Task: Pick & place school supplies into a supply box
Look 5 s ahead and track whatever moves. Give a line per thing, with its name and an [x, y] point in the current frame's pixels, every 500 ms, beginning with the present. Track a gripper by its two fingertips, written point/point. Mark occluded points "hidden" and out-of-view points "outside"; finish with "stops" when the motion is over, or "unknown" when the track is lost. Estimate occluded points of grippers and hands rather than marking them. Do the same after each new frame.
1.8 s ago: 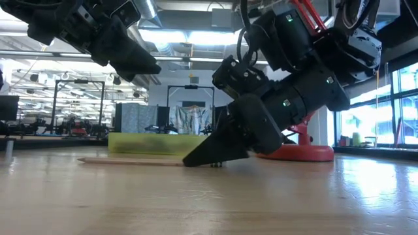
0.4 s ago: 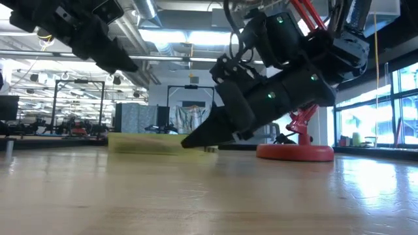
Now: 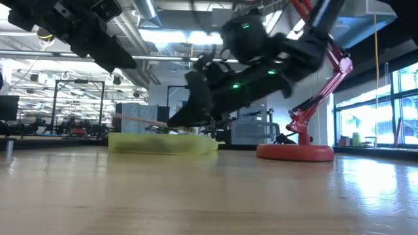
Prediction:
wooden pencil: [154, 123] [170, 131] hidden hidden hidden hidden hidden hidden hidden hidden hidden
robot's left gripper: [136, 67]/[132, 62] [132, 69]/[127, 63] [129, 67]/[123, 60] [115, 73]/[103, 67] [83, 40]/[40, 24] outside outside outside [117, 100]/[112, 100] [164, 108]/[164, 108] [164, 110]/[164, 110]
robot's right gripper: [170, 124]/[171, 124] [180, 129]/[182, 129] [182, 132]/[185, 132] [182, 115]/[185, 116] [209, 122]/[213, 122] [221, 124]/[225, 123] [226, 122]/[230, 122] [236, 121]/[238, 121] [243, 113]/[244, 112] [233, 114]/[235, 112] [231, 118]/[233, 116]

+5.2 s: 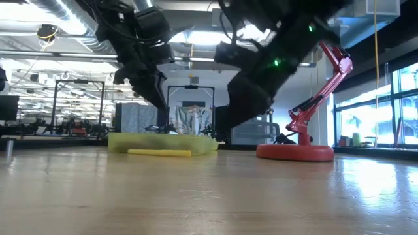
yellow marker: [159, 153] [159, 153] [159, 153] [159, 153] [159, 153] [159, 153] [159, 153] [157, 153] [150, 153] [143, 153] [122, 154]
robot's left gripper: [165, 109]/[164, 110] [174, 93]/[168, 91] [164, 85]/[157, 82] [162, 88]/[154, 84] [162, 87]/[154, 84] [161, 88]/[153, 85] [161, 88]/[153, 85] [160, 90]/[152, 87] [146, 107]/[138, 109] [134, 116]/[126, 118] [124, 144]/[115, 147]
robot's right gripper: [218, 130]/[220, 128] [202, 125]/[204, 125] [197, 119]/[205, 121] [179, 131]/[190, 131] [187, 153]/[198, 152] [180, 158]/[191, 157] [182, 160]/[188, 159] [184, 163]/[187, 163] [183, 161]/[185, 161] [178, 150]/[180, 150] [173, 149]/[173, 149]

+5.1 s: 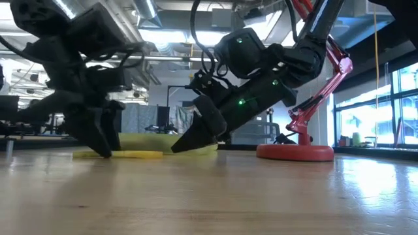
yellow marker: [118, 155] [118, 155] [121, 146] [123, 138] hidden hidden hidden hidden hidden hidden hidden
translucent yellow-green supply box: [163, 144] [163, 144] [163, 144] [163, 144] [163, 144] [155, 144] [143, 145] [131, 146] [127, 146] stops
robot's left gripper: [120, 151]/[111, 155] [112, 162]/[108, 164] [112, 161]/[111, 161] [128, 129]/[127, 129] [152, 126]/[151, 126] [140, 146]/[139, 146] [118, 150]/[117, 150] [127, 120]/[123, 118] [135, 118]/[134, 117] [148, 126]/[148, 126] [146, 126]/[146, 126]
robot's right gripper: [173, 148]/[173, 148] [175, 152]/[175, 152] [180, 155]/[180, 155] [200, 141]/[201, 141] [200, 139]/[201, 139] [205, 141]/[205, 141] [206, 124]/[206, 124] [198, 114]/[199, 115] stops

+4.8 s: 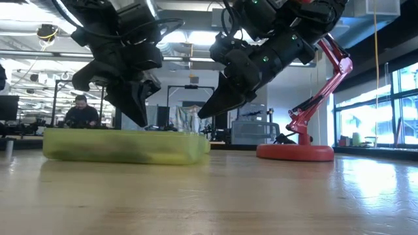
robot's left gripper: [145, 126]/[145, 126] [147, 131]/[147, 131] [126, 147]/[126, 147] [118, 120]/[118, 120] [111, 114]/[111, 114] [112, 131]/[112, 131] [114, 151]/[114, 151] [118, 150]/[118, 150] [121, 149]/[122, 149] stops
robot's right gripper: [199, 115]/[199, 115] [200, 117]/[200, 117] [202, 119]/[202, 119] [211, 129]/[211, 129] [212, 129]/[212, 129] [214, 131]/[215, 131] [217, 137]/[217, 137] [214, 155]/[216, 155] [215, 156]/[218, 155] [213, 154]/[216, 153] [212, 153]/[214, 152]

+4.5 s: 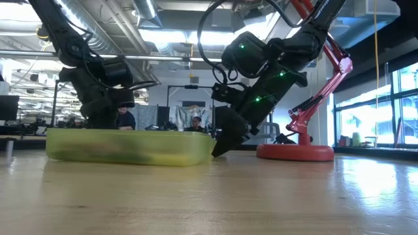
translucent yellow-green supply box: [131, 147] [131, 145] [131, 143] [131, 140] [133, 134] [129, 129] [120, 123] [123, 118] [125, 114] [129, 119] [134, 131]
robot's left gripper: [123, 150]/[121, 148] [123, 151]/[120, 151] [123, 151]/[120, 151] [122, 150]/[118, 151] [129, 133]/[125, 134] [137, 109]/[132, 108] [137, 101]/[128, 97] [140, 85]/[128, 79] [141, 73]/[127, 67] [125, 74]/[103, 62] [120, 121]/[95, 114]
robot's right gripper: [213, 154]/[216, 153] [212, 153]/[214, 152] [204, 147]/[207, 145] [208, 140]/[210, 135] [212, 134]/[213, 128] [210, 129]/[211, 122] [208, 118]/[209, 112] [210, 117]/[212, 111] [229, 85]/[229, 85] [245, 66]/[243, 70] [244, 62]/[242, 66]

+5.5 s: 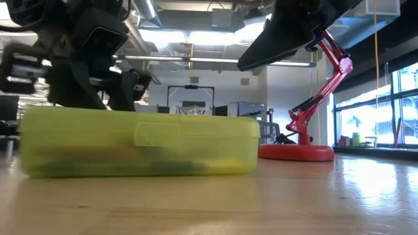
translucent yellow-green supply box: [139, 142] [144, 142] [150, 142] [155, 142] [155, 142] [155, 142] [161, 142] stops
robot's left gripper: [125, 135]/[100, 136] [153, 126]/[135, 134] [149, 127]/[133, 133] [152, 81]/[141, 83] [136, 75]/[130, 71] [131, 112]/[121, 106] [131, 120]/[122, 113] [139, 76]/[132, 70] [131, 64]/[128, 58] [123, 73]/[121, 66] [118, 67]/[116, 60]
robot's right gripper: [240, 64]/[239, 68] [230, 101]/[231, 102] [222, 121]/[223, 121] [224, 71]/[224, 72] [260, 46]/[255, 53] [261, 50]/[257, 58] [266, 51]/[261, 59] [292, 54]/[285, 62] [323, 63]/[315, 69] [323, 68]/[316, 74] [342, 41]/[333, 47]

